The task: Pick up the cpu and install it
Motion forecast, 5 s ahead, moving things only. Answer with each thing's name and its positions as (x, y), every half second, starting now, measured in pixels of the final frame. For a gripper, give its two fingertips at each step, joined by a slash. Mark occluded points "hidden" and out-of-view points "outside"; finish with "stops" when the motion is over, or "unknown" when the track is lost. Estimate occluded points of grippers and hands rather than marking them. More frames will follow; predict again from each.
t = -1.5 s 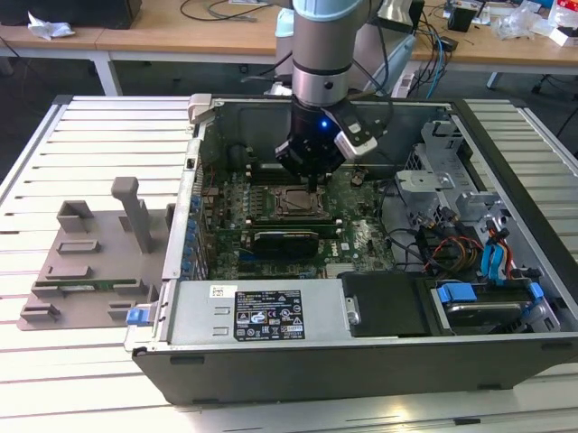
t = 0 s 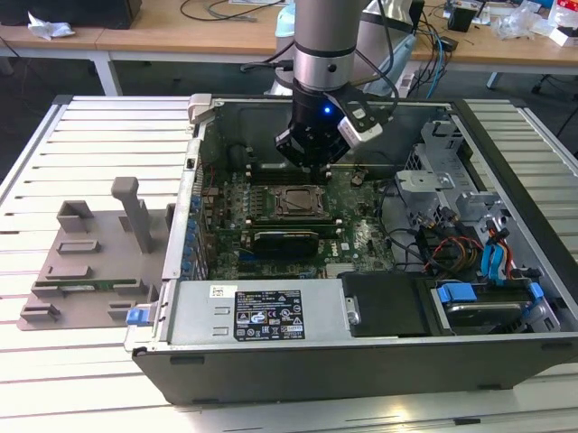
gripper: (313, 182)/(312, 182) (313, 181)/(312, 182) (313, 184)/(312, 184) (312, 194)/(312, 194) (307, 204)/(307, 204) (298, 208)/(298, 208) (288, 212)/(288, 212) (277, 219)/(277, 219) (273, 220)/(273, 220) stops

